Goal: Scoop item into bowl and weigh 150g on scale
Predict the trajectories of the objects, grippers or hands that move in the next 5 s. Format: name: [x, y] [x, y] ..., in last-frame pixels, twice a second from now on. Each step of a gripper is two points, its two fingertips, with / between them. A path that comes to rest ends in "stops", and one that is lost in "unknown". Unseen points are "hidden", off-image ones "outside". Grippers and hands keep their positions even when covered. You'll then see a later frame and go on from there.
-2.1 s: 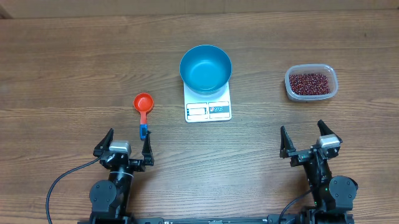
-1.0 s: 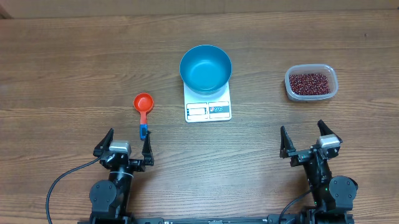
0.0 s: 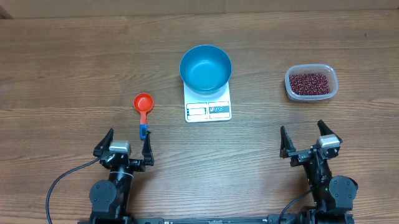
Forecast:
robot's left gripper: [114, 130]/[147, 132] [114, 130]/[147, 132] [114, 130]/[147, 132] [114, 133]/[147, 135] [108, 136]/[143, 138] [106, 135]/[142, 138] [107, 124]/[143, 126] [111, 119]/[145, 121] [113, 115]/[147, 117] [117, 113]/[150, 115] [118, 114]/[151, 116]

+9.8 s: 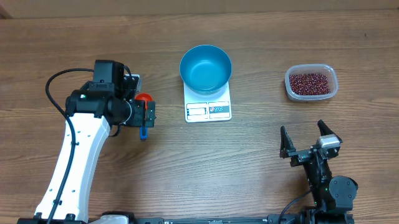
robot's left gripper: [121, 115]/[153, 116] [122, 114]/[153, 115] [122, 111]/[153, 112] [119, 109]/[150, 110] [117, 107]/[149, 109] [109, 111]/[139, 110] [105, 110]/[135, 109] [110, 97]/[139, 97] [120, 99]/[148, 101] [116, 99]/[144, 100] [115, 98]/[142, 98]

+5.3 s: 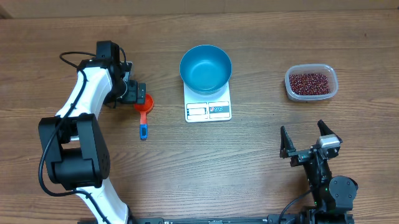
red scoop with blue handle tip: [143, 112] [143, 112] [143, 112] [143, 112] [143, 112] [141, 106] [138, 99] [136, 92] [135, 80] [137, 83] [149, 85]
robot's left gripper: [115, 100]/[143, 100] [116, 100]/[144, 100] [118, 103]/[145, 102] [120, 106]/[147, 105] [123, 106]/[143, 105] [130, 106]/[137, 105] [134, 107]/[134, 107] [127, 82]/[127, 82] [123, 81]/[123, 81] [125, 86]/[125, 86] [137, 88]/[137, 88]

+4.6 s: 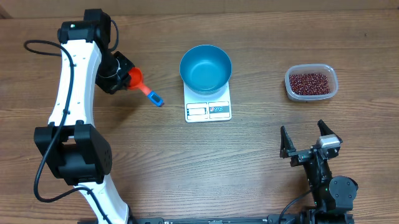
red scoop with blue handle tip: [140, 84] [152, 85] [153, 86] [161, 87] [168, 87] [199, 85] [226, 82] [231, 83] stops
robot's left gripper: [128, 87]/[128, 87] [139, 89]/[139, 89] [140, 92]/[140, 92] [141, 92]/[141, 92] [156, 93]/[156, 93] [187, 92]/[187, 92] [213, 90]/[213, 90] [219, 92]/[219, 92] stops
robot's right gripper: [284, 127]/[318, 121] [285, 125]/[317, 120] [292, 125]/[321, 124] [282, 101]/[307, 102] [259, 87]/[268, 96] [235, 92]/[244, 100] [236, 87]/[245, 99] [240, 87]/[246, 94] [244, 88]/[245, 90] stops

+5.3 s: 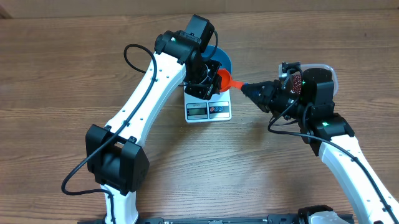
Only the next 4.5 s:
red scoop with blue handle tip: [231, 83] [232, 86] [243, 95] [274, 98] [287, 100] stops
robot's left gripper: [219, 92]/[219, 91] [212, 107]/[226, 78] [204, 113]/[223, 86] [189, 100]/[218, 86] [200, 81]/[230, 80] [213, 86]/[213, 86] [209, 86]/[209, 86] [221, 95]/[221, 96] [220, 95]/[220, 95] [217, 113]/[217, 113]
robot's right gripper: [245, 88]/[245, 88] [246, 89]/[246, 89] [256, 100]/[256, 100] [285, 105]/[285, 105] [293, 107]/[293, 107] stops

